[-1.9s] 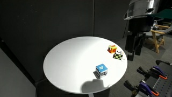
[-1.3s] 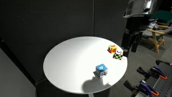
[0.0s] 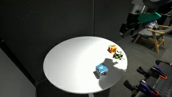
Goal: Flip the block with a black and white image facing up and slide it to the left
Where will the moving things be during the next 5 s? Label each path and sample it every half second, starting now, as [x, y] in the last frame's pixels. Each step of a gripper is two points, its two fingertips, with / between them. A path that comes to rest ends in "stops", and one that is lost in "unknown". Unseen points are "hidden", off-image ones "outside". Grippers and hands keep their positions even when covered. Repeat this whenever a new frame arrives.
gripper: [131, 35]/[122, 38] [130, 37]/[123, 40] [129, 39]/[124, 42] [129, 39]/[124, 42] [128, 40]/[123, 44] [125, 42]/[120, 46] [124, 44]/[119, 48] [124, 46]/[119, 49] [126, 45]/[121, 48] [126, 46]/[122, 49] [126, 47]/[122, 50]

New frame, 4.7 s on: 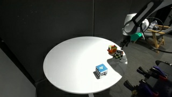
soft block with green checkered side: [118, 55] [118, 55] [118, 55] [118, 55] [118, 55] [118, 55] [118, 55] [118, 55] [117, 55] [116, 56] [115, 57]
gripper: [127, 47]/[122, 50] [126, 47]/[121, 50] [124, 48]/[120, 51] [124, 49]/[120, 52] [124, 49]/[120, 52] [124, 49]/[120, 53] [123, 49]/[119, 53] [122, 49]/[119, 53] [121, 51]/[118, 56] [120, 53]/[117, 59] [119, 53]/[117, 59]

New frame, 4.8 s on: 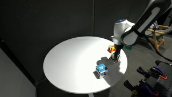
soft block with green checkered side: [115, 57] [115, 58] [115, 57] [115, 57] [115, 57] [115, 57] [115, 57] [115, 57] [114, 58] [112, 58] [110, 59]
gripper: [119, 54]/[117, 59] [120, 54]/[116, 59] [118, 53]/[113, 58] [119, 51]/[113, 56] [120, 49]/[114, 53] [121, 50]/[115, 53] [121, 51]/[115, 54] [121, 51]/[116, 55] [119, 53]/[117, 54] [117, 53]/[117, 53] [114, 54]/[114, 55]

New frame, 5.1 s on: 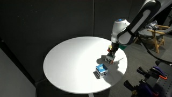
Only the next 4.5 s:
soft block with green checkered side: [110, 59] [107, 60] [103, 59] [98, 61] stops
gripper: [114, 55]/[114, 55] [111, 55]/[111, 55] [107, 55]/[107, 55] [106, 55]/[104, 56] [108, 53]/[103, 57] [113, 51]/[107, 56] [117, 49]/[112, 54] [120, 45]/[114, 49] [123, 43]/[116, 47] [125, 42]/[119, 47]

